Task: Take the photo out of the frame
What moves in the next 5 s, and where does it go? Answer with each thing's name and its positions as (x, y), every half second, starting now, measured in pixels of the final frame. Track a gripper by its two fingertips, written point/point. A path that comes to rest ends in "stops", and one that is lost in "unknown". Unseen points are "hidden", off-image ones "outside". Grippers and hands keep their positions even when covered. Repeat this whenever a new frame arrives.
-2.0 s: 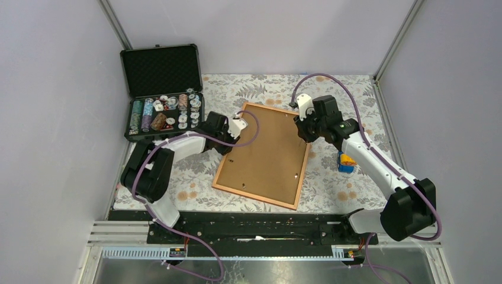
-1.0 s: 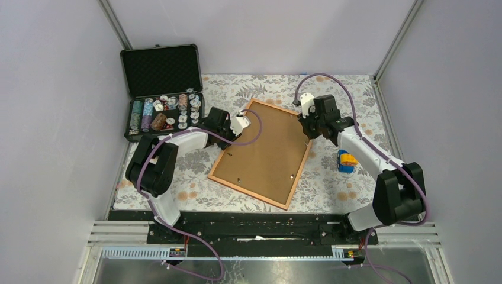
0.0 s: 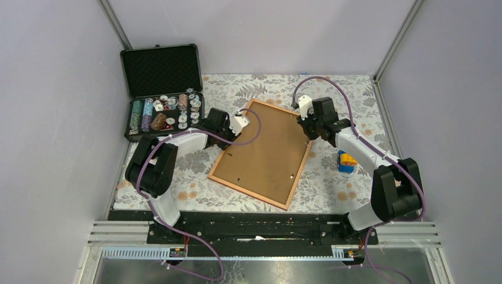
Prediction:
orange-handled screwdriver: (309, 137) (308, 138) (308, 140) (308, 140) (308, 138) (306, 135) (304, 133) (305, 130) (314, 118) (333, 118) (335, 120)
robot's left gripper: (229, 141)/(231, 144) (229, 141)/(231, 144) (229, 141)/(231, 145) (229, 141)/(231, 145) (229, 141)/(231, 145) (229, 141)/(231, 145) (229, 141)/(231, 145) (229, 141)/(231, 145) (227, 126)/(231, 132) (259, 127)/(267, 141) (293, 154)/(299, 168)
robot's right gripper: (306, 132)/(308, 130) (303, 136)/(306, 134) (303, 135)/(305, 133) (305, 137)/(308, 135) (304, 134)/(307, 132) (302, 131)/(304, 129) (299, 129)/(302, 127) (298, 127)/(300, 125) (308, 109)/(312, 108) (332, 114)/(335, 114) (337, 114)/(340, 115)

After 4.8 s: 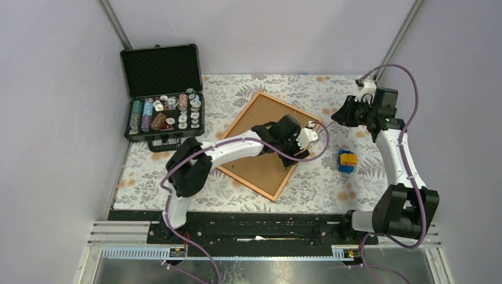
wooden picture frame: (265, 143) (265, 143) (263, 146) (261, 150) (261, 155) stops
orange-handled screwdriver: (334, 120) (336, 119) (335, 123) (333, 126) (322, 137) (314, 146) (311, 150) (310, 148) (309, 146) (309, 142) (314, 134)
robot's left gripper: (289, 148)/(295, 163) (295, 160)/(299, 169) (290, 174)/(290, 180) (264, 184)/(262, 189) (254, 189)/(250, 199) (258, 176)/(257, 190) (260, 179)/(259, 192) (263, 182)/(261, 194) (261, 186)/(259, 197) (262, 186)/(260, 197) (259, 180)/(258, 195)
robot's right gripper: (333, 116)/(336, 116) (337, 115)/(340, 115) (335, 116)/(338, 116) (333, 121)/(336, 120) (317, 133)/(320, 132) (310, 144)/(313, 142) (308, 148)/(311, 146) (308, 145)/(311, 143) (306, 144)/(309, 142) (303, 143)/(306, 141) (306, 134)/(309, 133)

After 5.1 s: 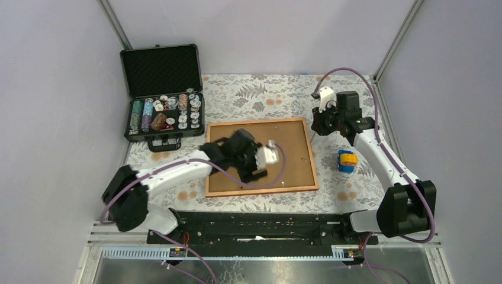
wooden picture frame: (261, 156) (261, 156) (261, 156) (268, 154) (270, 152) (271, 151) (271, 151) (270, 152) (269, 152) stops
orange-handled screwdriver: (315, 132) (318, 129) (318, 129) (318, 129) (318, 130) (318, 131) (319, 131) (328, 128) (350, 120) (315, 117) (275, 128)
robot's left gripper: (255, 163)/(258, 180) (199, 147)/(214, 151) (205, 159)/(214, 160) (220, 140)/(222, 141) (232, 120)/(234, 124) (231, 111)/(239, 122) (251, 156)/(253, 168) (247, 164)/(249, 174) (236, 155)/(237, 166) (239, 131)/(247, 146) (261, 136)/(268, 149)
robot's right gripper: (312, 128)/(315, 126) (316, 124)/(319, 122) (315, 124)/(318, 123) (315, 124)/(318, 123) (316, 124)/(319, 123) (316, 127)/(319, 125) (315, 127)/(318, 126) (326, 122)/(329, 122) (356, 115)/(360, 115) (319, 110)/(321, 110) (268, 131)/(269, 130)

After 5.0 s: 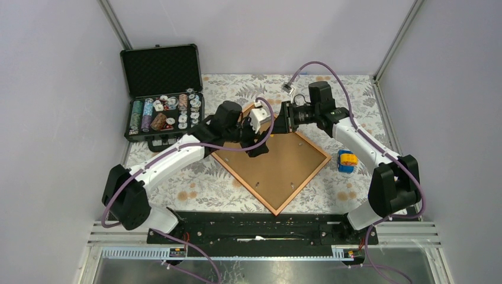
wooden picture frame: (266, 153) (266, 153) (266, 153) (266, 153) (266, 153) (266, 153) (266, 153) (266, 153) (265, 153) (261, 150) (258, 144)
orange-handled screwdriver: (271, 129) (252, 129) (200, 154) (189, 159) stops
robot's left gripper: (261, 138)/(269, 150) (248, 144)/(248, 144) (186, 171)/(186, 171) (177, 168)/(180, 171) (176, 165)/(182, 172) (190, 142)/(199, 156) (248, 179)/(241, 195) (262, 194)/(255, 203) (261, 198)/(260, 200) (261, 195)/(260, 197) (265, 179)/(264, 181)
robot's right gripper: (267, 131)/(268, 131) (270, 127)/(277, 124) (292, 129)/(306, 123) (303, 136)/(317, 130) (305, 143)/(316, 137) (307, 143)/(311, 141) (307, 142)/(310, 140) (307, 142)/(310, 140) (306, 143)/(310, 140) (302, 125)/(313, 115) (309, 157)/(319, 142)

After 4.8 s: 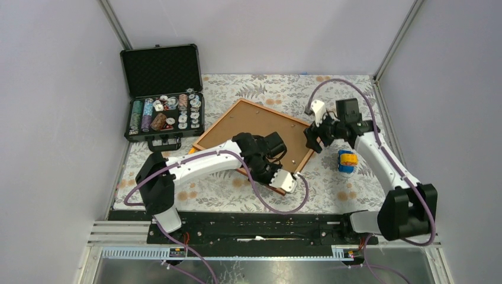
wooden picture frame: (257, 144) (258, 143) (260, 142) (261, 141) (260, 141) (260, 141) (265, 134) (265, 130) (265, 127) (268, 121) (277, 115)
robot's left gripper: (265, 182)/(264, 184) (264, 179)/(262, 181) (265, 175)/(264, 177) (266, 175)/(265, 177) (265, 174)/(264, 176) (265, 174)/(263, 176) (264, 132)/(259, 157) (251, 110)/(255, 137) (242, 119)/(242, 145) (232, 102)/(239, 127) (213, 95)/(226, 116)
robot's right gripper: (307, 145)/(317, 132) (314, 160)/(323, 141) (312, 173)/(318, 149) (304, 175)/(307, 152) (296, 173)/(295, 154) (296, 157)/(295, 152) (297, 152)/(298, 147) (299, 152)/(300, 146) (300, 151)/(302, 145) (301, 149)/(303, 144) (302, 143)/(306, 139)

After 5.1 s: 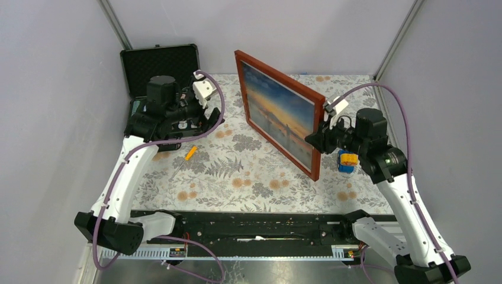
wooden picture frame: (279, 113) (282, 121) (276, 137) (270, 150) (271, 138) (274, 138) stops
sunset photo: (278, 114) (280, 122) (274, 139) (269, 150) (271, 141) stops
robot's left gripper: (212, 99)/(225, 119) (210, 105)/(224, 124) (210, 109)/(223, 127) (210, 117)/(223, 135) (210, 125)/(223, 141) (209, 127)/(223, 142) (208, 127)/(222, 142) (215, 139)/(224, 155) (247, 154)/(250, 167) (253, 159)/(255, 171) (256, 164)/(256, 168)
robot's right gripper: (305, 138)/(309, 135) (308, 136)/(311, 134) (310, 142)/(312, 143) (311, 145)/(312, 147) (313, 133)/(313, 136) (313, 134)/(317, 140) (314, 125)/(329, 129) (319, 118)/(335, 118) (319, 128)/(335, 127) stops

